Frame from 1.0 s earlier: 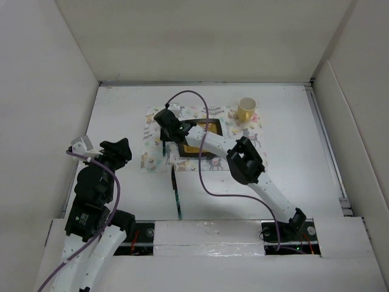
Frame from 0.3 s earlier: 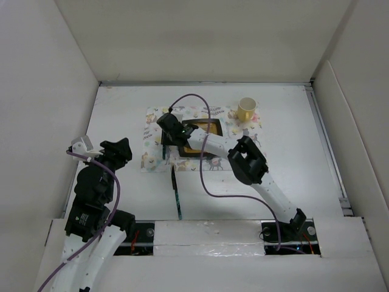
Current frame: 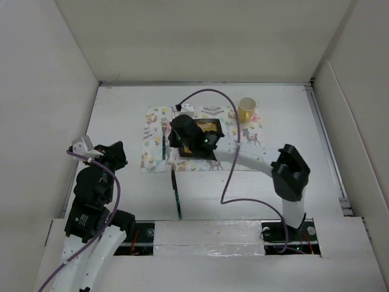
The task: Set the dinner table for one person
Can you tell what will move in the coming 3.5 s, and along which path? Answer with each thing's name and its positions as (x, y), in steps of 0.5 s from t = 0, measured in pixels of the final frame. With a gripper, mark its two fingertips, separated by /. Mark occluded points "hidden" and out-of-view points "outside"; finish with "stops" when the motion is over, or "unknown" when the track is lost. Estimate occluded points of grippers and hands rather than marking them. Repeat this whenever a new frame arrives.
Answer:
knife with teal handle: (176, 192) (176, 192) (189, 154) (216, 136) (234, 133) stops
robot's left gripper: (118, 142)/(120, 141) (116, 144)/(126, 139) (115, 144)/(126, 139) (115, 144)/(128, 139) (115, 144)/(128, 139) (116, 144)/(129, 138) (113, 144)/(130, 138) (107, 145)/(124, 138)
robot's right gripper: (170, 138)/(170, 138) (176, 204)/(184, 199) (186, 193)/(186, 193) (227, 134)/(227, 134) (235, 140)/(236, 140) (233, 141)/(240, 141) (244, 123)/(261, 122) (291, 126)/(305, 131)

